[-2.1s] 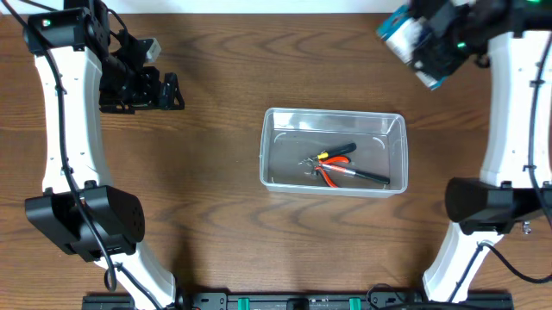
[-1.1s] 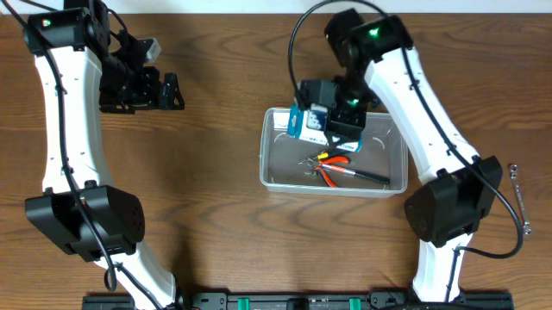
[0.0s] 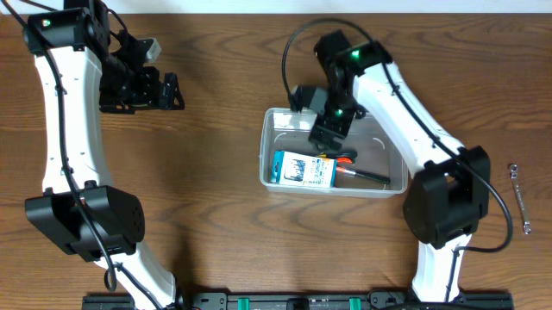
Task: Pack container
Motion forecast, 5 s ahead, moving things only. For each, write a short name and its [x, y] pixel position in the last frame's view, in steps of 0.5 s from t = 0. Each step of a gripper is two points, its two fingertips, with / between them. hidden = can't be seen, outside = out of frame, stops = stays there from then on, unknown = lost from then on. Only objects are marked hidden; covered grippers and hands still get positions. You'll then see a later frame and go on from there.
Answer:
right gripper: [319, 150]/[332, 121] [401, 146]/[399, 120] [470, 159]/[462, 128] [494, 168]/[492, 135] [499, 168]/[498, 140] [497, 174]/[501, 156] [502, 190]/[513, 178] [506, 206]/[525, 200] [505, 211]/[529, 208] [503, 209]/[528, 206] [501, 207]/[527, 205]

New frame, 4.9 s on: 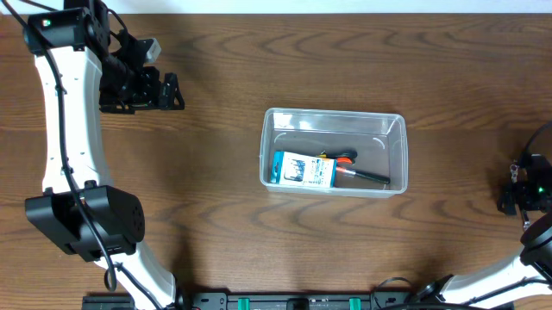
small silver wrench: [520, 199] [520, 199] [520, 199] [519, 199] [518, 199] [518, 198] [524, 139] [454, 73] [411, 94] [369, 115] [327, 135]
right gripper: [500, 208]/[527, 205] [504, 206]/[525, 204] [507, 205]/[524, 203] [511, 204]/[523, 202] [514, 203]/[523, 201] [514, 202]/[523, 201] [520, 145]/[528, 142] [454, 80]/[460, 76] [413, 100]/[417, 95] [371, 120]/[374, 114] [330, 139]/[331, 133]

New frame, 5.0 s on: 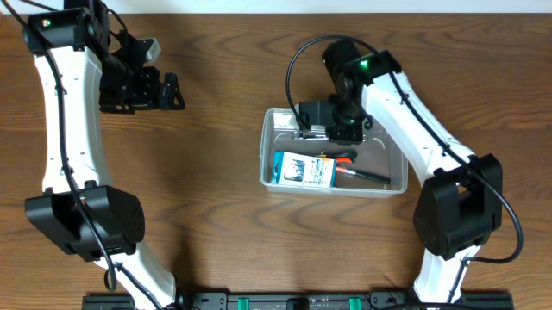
right gripper: [330, 139]/[331, 133] [329, 145]/[332, 133] [327, 150]/[333, 133] [355, 161]/[360, 135] [427, 179]/[427, 139] [458, 189]/[503, 177] [450, 217]/[519, 207] [437, 234]/[503, 216] [435, 234]/[500, 216] [451, 222]/[521, 218] [441, 196]/[508, 189]

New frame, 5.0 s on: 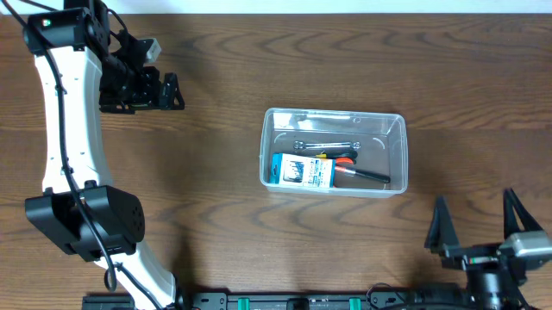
left gripper: [178, 102]/[182, 108] [178, 102]/[182, 108] [178, 102]/[182, 108] [178, 102]/[182, 108] [178, 102]/[182, 108] [178, 102]/[182, 108] [178, 102]/[182, 108] [178, 102]/[182, 108] [189, 100]/[195, 109] [171, 165]/[201, 180] [154, 231]/[208, 250]
right gripper: [441, 196]/[508, 189] [425, 188]/[486, 181] [409, 180]/[464, 174] [397, 173]/[447, 169] stops

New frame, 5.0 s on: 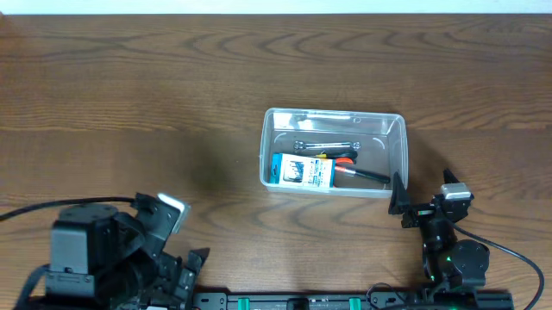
left gripper: [154, 231]/[208, 250] [128, 175]/[201, 204] [108, 133]/[196, 168] [111, 148]/[198, 169] [115, 157]/[193, 167] [114, 161]/[185, 163] [117, 166]/[181, 164] [126, 171]/[186, 170] stops

